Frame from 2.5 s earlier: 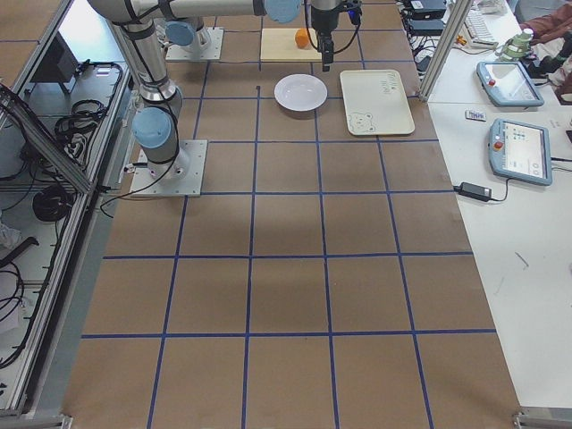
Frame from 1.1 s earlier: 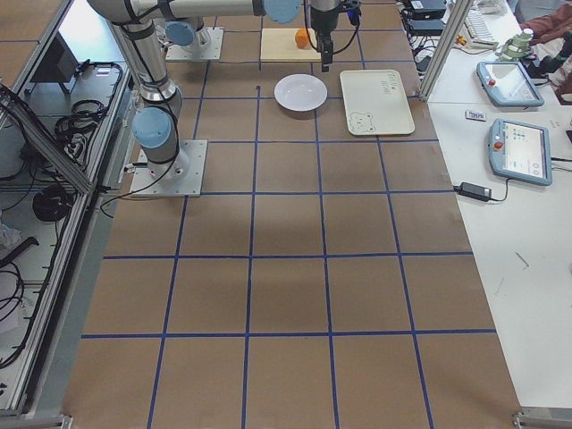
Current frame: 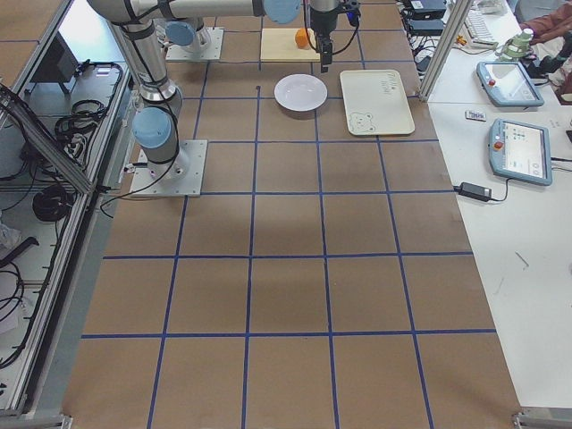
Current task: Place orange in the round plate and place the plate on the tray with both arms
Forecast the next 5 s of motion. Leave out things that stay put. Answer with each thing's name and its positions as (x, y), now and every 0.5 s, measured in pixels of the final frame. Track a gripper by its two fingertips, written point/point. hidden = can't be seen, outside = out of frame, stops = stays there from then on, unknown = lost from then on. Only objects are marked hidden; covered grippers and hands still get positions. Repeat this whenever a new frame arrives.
orange: (302, 38) (302, 38) (302, 38) (302, 38) (302, 39) (304, 45) (306, 51) (302, 72) (300, 86) (301, 91) (301, 91)
left gripper: outside outside (304, 24)/(307, 17) (302, 32)/(306, 25) (300, 42)/(304, 35) (302, 49)/(306, 41) (303, 55)/(308, 48) (300, 76)/(303, 69) (301, 85)/(303, 77) (305, 85)/(306, 75) outside
right gripper: (324, 72)/(324, 63) (324, 73)/(324, 64) (323, 73)/(323, 64) (322, 73)/(322, 64) (322, 73)/(322, 64) (321, 75)/(321, 66) (319, 76)/(319, 67) (319, 76)/(319, 67) (320, 75)/(320, 66) (321, 77)/(321, 68) (315, 92)/(315, 83)

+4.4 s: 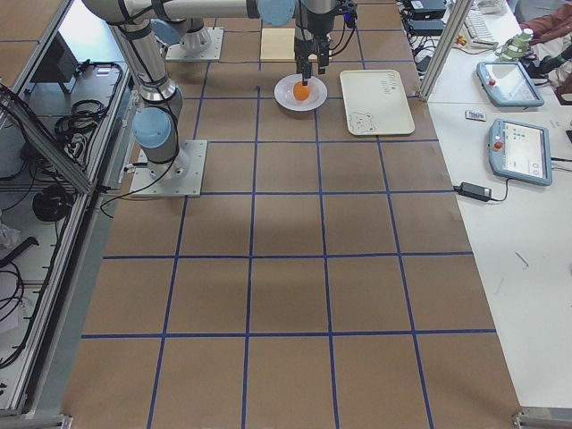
white round plate: (300, 92) (300, 92) (300, 92) (300, 92) (300, 92) (300, 92) (300, 92) (300, 92) (321, 88) (344, 85) (362, 85)
right gripper: (322, 74)/(322, 65) (316, 88)/(316, 79) (311, 103)/(311, 94) (306, 115)/(306, 106) (305, 117)/(305, 108) (302, 117)/(302, 108) (300, 116)/(300, 108) (300, 114)/(300, 109) (321, 110)/(321, 106) (344, 107)/(344, 102) (362, 107)/(362, 102)

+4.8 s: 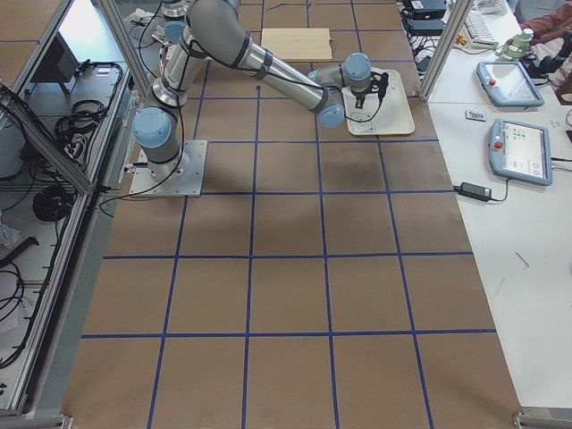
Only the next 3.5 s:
white round plate: (357, 82) (370, 89) (379, 93) stops
right gripper: (358, 105)/(358, 100) (369, 111)/(369, 106) (379, 119)/(379, 113) (383, 125)/(382, 115) (365, 98)/(365, 89) (353, 85)/(353, 77) (344, 77)/(344, 69) (334, 69)/(334, 61)

